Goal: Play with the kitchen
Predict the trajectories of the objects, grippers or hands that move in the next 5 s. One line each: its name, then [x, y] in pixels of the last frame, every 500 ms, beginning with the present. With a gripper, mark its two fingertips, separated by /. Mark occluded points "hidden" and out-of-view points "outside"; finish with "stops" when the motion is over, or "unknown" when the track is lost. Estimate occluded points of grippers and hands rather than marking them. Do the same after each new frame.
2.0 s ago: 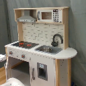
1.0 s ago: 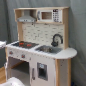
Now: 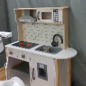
gripper: [6, 31]/[12, 32] [9, 27]/[15, 27] [15, 25]/[20, 25] [21, 25]/[26, 25] [24, 23]/[30, 23] [29, 22]/[34, 22] [33, 20]/[39, 20] [35, 20]/[41, 20] [33, 19]/[40, 19] [34, 19]/[41, 19] [38, 19]/[38, 19]

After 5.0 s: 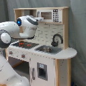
white toy microwave door: [49, 16] [49, 16] [49, 16] [48, 16] [48, 16] stops
gripper: [38, 19]/[38, 19] [38, 19]/[38, 19] [37, 19]/[37, 19] [37, 19]/[37, 19] [36, 19]/[36, 19] [35, 19]/[35, 19] [32, 19]/[39, 19] [32, 16]/[40, 16] [33, 13]/[40, 12] [29, 11]/[36, 11] [27, 10]/[33, 10]

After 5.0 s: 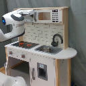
gripper: [27, 10]/[33, 10] [26, 8]/[32, 8] [25, 6]/[31, 7] [25, 6]/[31, 8] [25, 6]/[30, 9] [24, 6]/[29, 9] [23, 5]/[29, 9] [23, 5]/[28, 10] [23, 6]/[28, 12] [24, 9]/[28, 15] [26, 11]/[29, 18]

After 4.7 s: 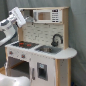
gripper: [25, 10]/[29, 16] [26, 11]/[30, 18] [29, 11]/[32, 19] [31, 12]/[34, 19] [31, 12]/[34, 20] [32, 13]/[34, 21] [33, 13]/[35, 20] [35, 16]/[35, 16] [37, 17]/[37, 17] [37, 16]/[37, 16] [36, 16]/[36, 16]

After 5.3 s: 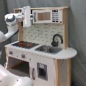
gripper: [36, 16]/[36, 16] [36, 16]/[36, 16] [36, 16]/[36, 16] [36, 17]/[36, 17] [35, 17]/[35, 17] [35, 18]/[35, 18] [36, 18]/[36, 18] [34, 18]/[34, 18] [33, 14]/[34, 22] [24, 15]/[27, 23] [19, 15]/[22, 23]

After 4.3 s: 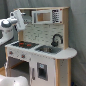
gripper: [26, 15]/[28, 22] [21, 15]/[24, 23] [16, 17]/[19, 24] [10, 23]/[14, 30] [3, 30]/[7, 36] outside/[2, 42] outside outside outside outside outside

